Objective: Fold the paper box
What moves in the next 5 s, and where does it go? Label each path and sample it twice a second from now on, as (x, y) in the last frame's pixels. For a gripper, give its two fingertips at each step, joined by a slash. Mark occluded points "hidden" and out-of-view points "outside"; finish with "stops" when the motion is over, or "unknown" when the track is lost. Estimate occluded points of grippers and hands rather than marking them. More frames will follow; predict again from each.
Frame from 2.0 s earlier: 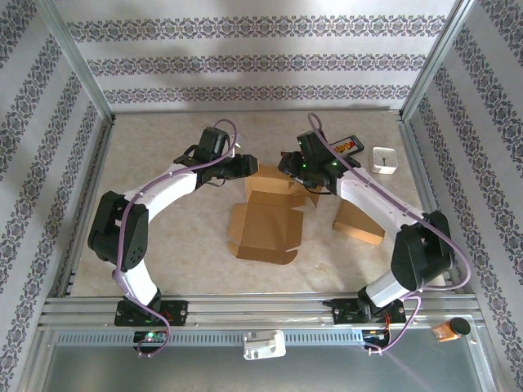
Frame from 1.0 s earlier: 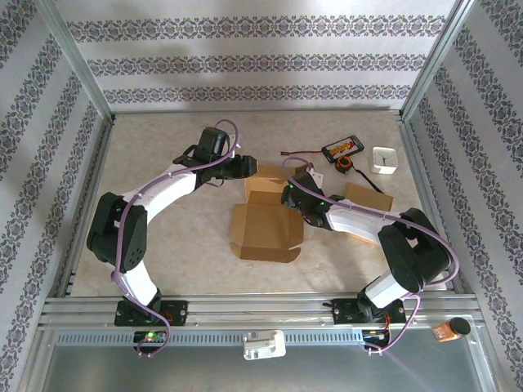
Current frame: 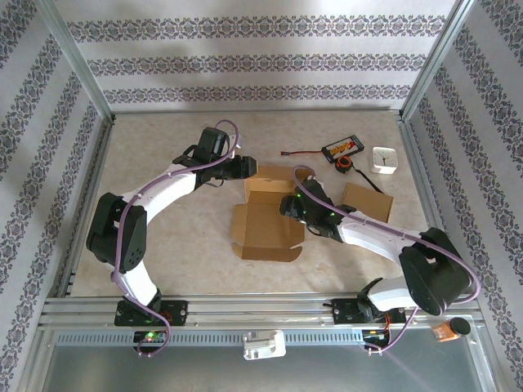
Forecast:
robot's left gripper: (246, 170)/(256, 169) (246, 170)/(256, 169) (247, 171)/(257, 170) (247, 171)/(257, 170) (243, 169)/(254, 169) (244, 169)/(254, 169) (247, 172)/(257, 172) (248, 172)/(258, 172) (247, 172)/(258, 172) (234, 164)/(253, 165) (248, 185)/(258, 188)
robot's right gripper: (285, 205)/(303, 209) (271, 203)/(293, 205) (281, 198)/(307, 201) (281, 195)/(299, 199) (275, 199)/(290, 202) (275, 199)/(296, 200) (301, 189)/(328, 187) (301, 196)/(318, 197) (306, 196)/(309, 197) stops

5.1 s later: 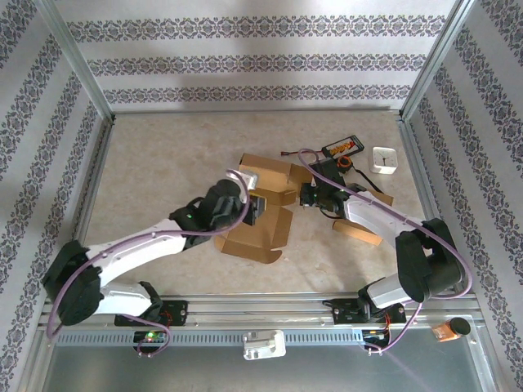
robot's left gripper: (259, 197)/(264, 199) (273, 225)/(273, 225) (277, 224)/(277, 224) (277, 222)/(277, 222) (277, 222)/(277, 222) (262, 195)/(265, 195) (228, 151)/(239, 147) (235, 163)/(244, 159) (239, 171)/(247, 167) stops
robot's right gripper: (304, 194)/(306, 194) (305, 193)/(307, 194) (301, 191)/(304, 192) (291, 191)/(294, 192) (285, 201)/(289, 202) (286, 198)/(289, 199) (286, 199)/(289, 200) (286, 199)/(289, 200) (274, 196)/(280, 198) (261, 201)/(278, 203) (279, 192)/(306, 186)

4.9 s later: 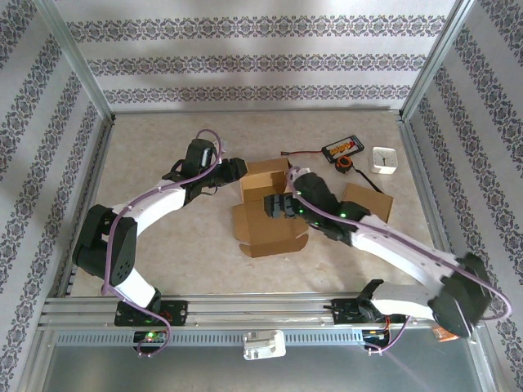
brown cardboard box with flaps: (269, 209) (269, 209) (269, 208) (271, 208) (275, 205) (274, 205) (272, 204) (271, 209) (304, 188) (294, 201) (289, 204)
robot's left gripper: (238, 172)/(246, 168) (238, 172)/(247, 169) (239, 172)/(247, 169) (239, 172)/(248, 169) (239, 172)/(247, 169) (237, 171)/(246, 168) (235, 171)/(244, 168) (232, 169)/(242, 166) (184, 152)/(203, 151) (169, 164)/(192, 165) (183, 168)/(203, 170)
robot's right gripper: (269, 199)/(297, 195) (305, 197)/(322, 180) (291, 187)/(301, 171) (281, 183)/(288, 170) (275, 171)/(284, 165) (275, 167)/(280, 165) (274, 168)/(276, 168) (276, 173)/(277, 173) (278, 154)/(278, 153) (255, 217)/(251, 214) (255, 200)/(249, 185)

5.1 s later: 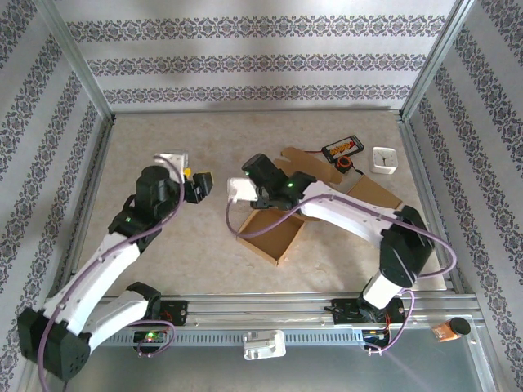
brown cardboard box with flaps: (289, 204) (289, 204) (284, 204) (259, 205) (249, 205) (249, 205) (248, 189) stops
robot's left gripper: (191, 171)/(209, 173) (239, 204)/(253, 211) (232, 205)/(247, 211) (212, 198)/(231, 200) (210, 202)/(226, 201) (221, 208)/(238, 211) (206, 203)/(223, 202) (210, 218)/(225, 216) (220, 223)/(226, 222) (203, 170)/(219, 166) (210, 158)/(221, 154)
robot's right gripper: (256, 195)/(256, 178) (304, 225)/(322, 231) (288, 233)/(296, 237) (275, 206)/(276, 207) (266, 207)/(284, 205) (281, 215)/(292, 211) (278, 213)/(278, 213) (267, 210)/(278, 210) (269, 204)/(283, 205) (273, 158)/(297, 162) (273, 162)/(286, 165)

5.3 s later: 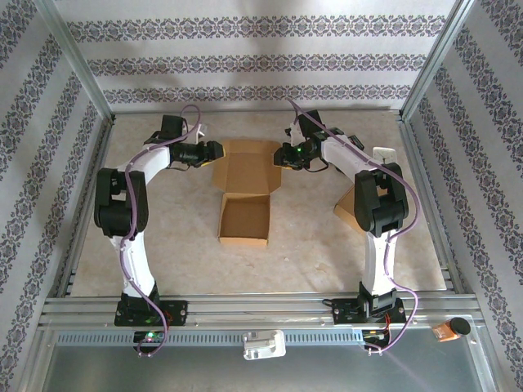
brown cardboard box with flaps: (246, 189) (247, 189) (247, 189) (249, 178) (250, 175) (251, 176) (252, 176) (250, 177) stops
robot's left gripper: (214, 159)/(225, 155) (212, 162)/(223, 158) (218, 161)/(222, 159) (224, 149)/(224, 149) (227, 143)/(227, 143) (231, 143)/(231, 143) (225, 147)/(228, 150) (209, 157)/(218, 162) (210, 162)/(221, 168) (219, 161)/(219, 161) (219, 162)/(219, 162)
robot's right gripper: (275, 164)/(281, 166) (276, 164)/(279, 165) (277, 164)/(279, 164) (268, 157)/(275, 157) (278, 138)/(296, 119) (267, 140)/(270, 123) (262, 143)/(262, 142) (261, 142)/(261, 141) (255, 150)/(255, 150) (249, 151)/(251, 140) (271, 157)/(293, 143)

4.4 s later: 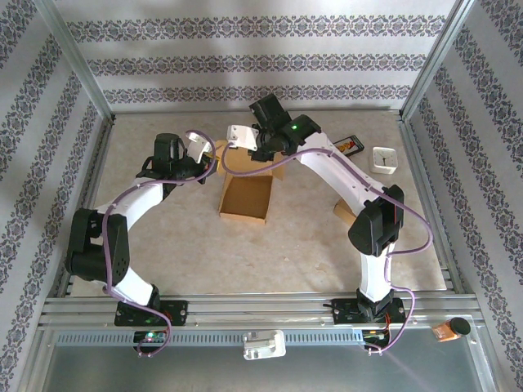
brown cardboard box with flaps: (248, 177) (248, 179) (249, 181) (251, 181) (255, 181) (260, 185) (263, 195) (265, 200) (265, 205) stops
robot's left gripper: (219, 161)/(219, 161) (219, 161)/(219, 161) (222, 163)/(222, 163) (222, 163)/(222, 163) (231, 164)/(231, 164) (235, 174)/(235, 174) (238, 180)/(238, 180) (245, 181)/(245, 181) (244, 200)/(244, 200) (246, 219)/(249, 220) (239, 219)/(245, 221)
robot's right gripper: (251, 149)/(252, 145) (264, 154)/(286, 137) (276, 160)/(287, 156) (279, 167)/(286, 165) (276, 167)/(281, 167) (280, 171)/(282, 172) (285, 182)/(286, 182) (288, 185)/(289, 185) (288, 198)/(290, 198) (285, 218)/(294, 216) (288, 221)/(308, 214)

